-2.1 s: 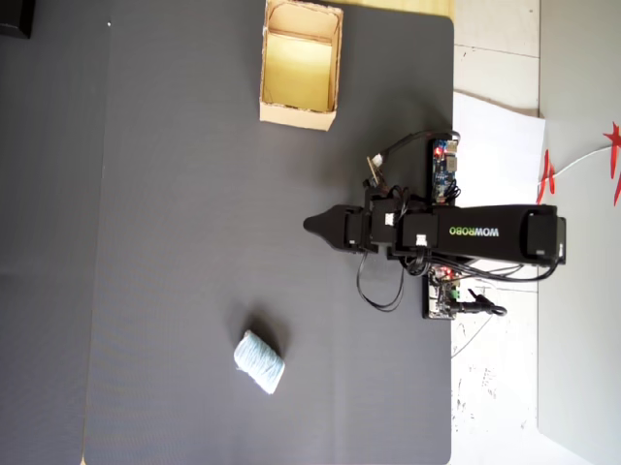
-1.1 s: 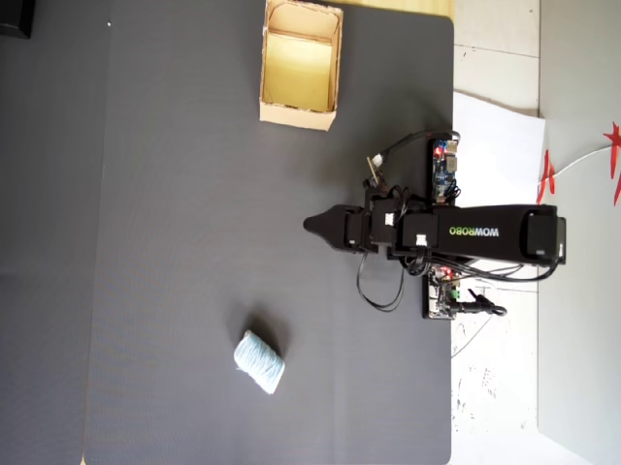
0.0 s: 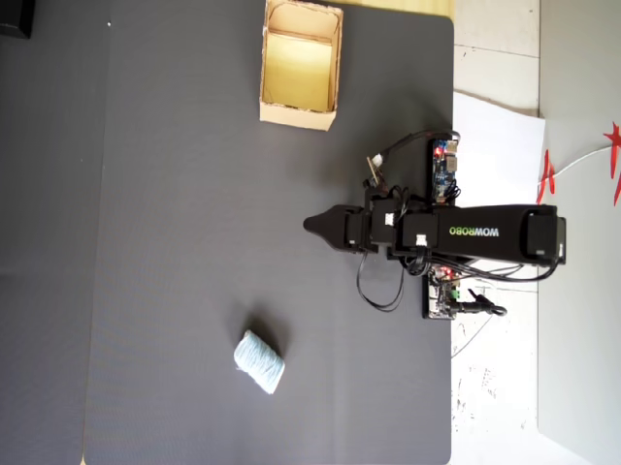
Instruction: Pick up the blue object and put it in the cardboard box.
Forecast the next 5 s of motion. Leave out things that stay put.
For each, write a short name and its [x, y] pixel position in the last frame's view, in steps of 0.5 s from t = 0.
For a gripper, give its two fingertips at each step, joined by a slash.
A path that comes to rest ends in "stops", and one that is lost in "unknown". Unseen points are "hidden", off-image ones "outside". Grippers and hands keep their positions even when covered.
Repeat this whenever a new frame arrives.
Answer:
black robot gripper: [305, 224]/[310, 226] [305, 224]/[310, 226] [305, 224]/[310, 226] [305, 224]/[310, 226] [305, 246]/[311, 247] [309, 277]/[315, 276] [311, 302]/[317, 299] [295, 317]/[304, 312] [270, 340]/[289, 327] [248, 359]/[277, 342] [243, 372]/[272, 352]

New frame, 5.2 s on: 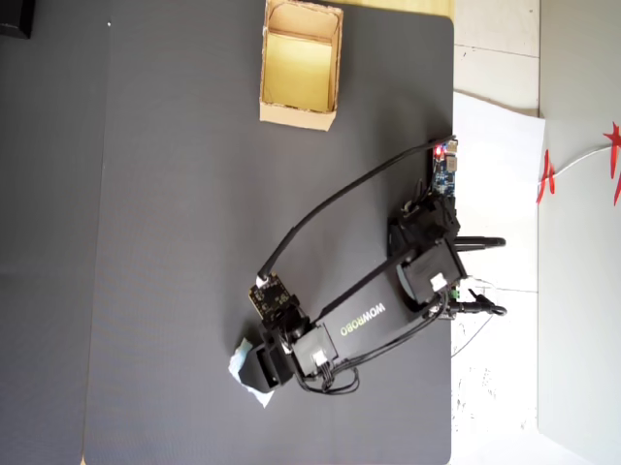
light blue spool of thread: [253, 372] [255, 379] [260, 363] [270, 314] [279, 265] [293, 187] [311, 108] [310, 77] [305, 70] stops
black robot gripper: [241, 377]/[271, 357] [241, 385]/[269, 366] [245, 369]/[270, 353] [255, 314]/[275, 307] [264, 260]/[279, 261] [283, 172]/[299, 198] [307, 84]/[319, 129] [310, 52]/[317, 96] [305, 49]/[311, 95] [286, 78]/[294, 117] [270, 151]/[281, 172]

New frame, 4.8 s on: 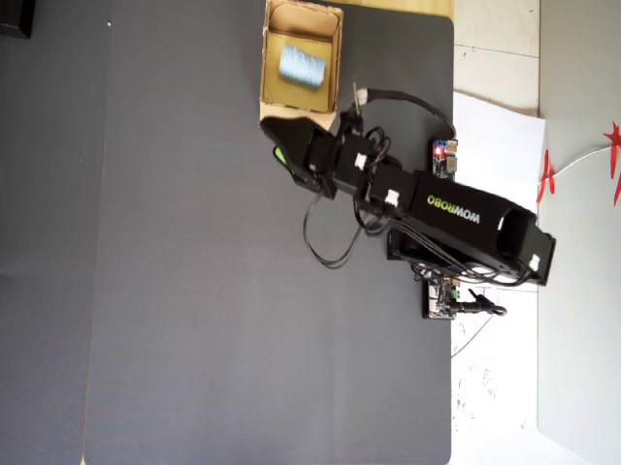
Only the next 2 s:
black robot gripper: [262, 123]/[276, 149] [281, 193]/[288, 205] [289, 203]/[296, 212] [296, 214]/[303, 220] [304, 225]/[310, 227]

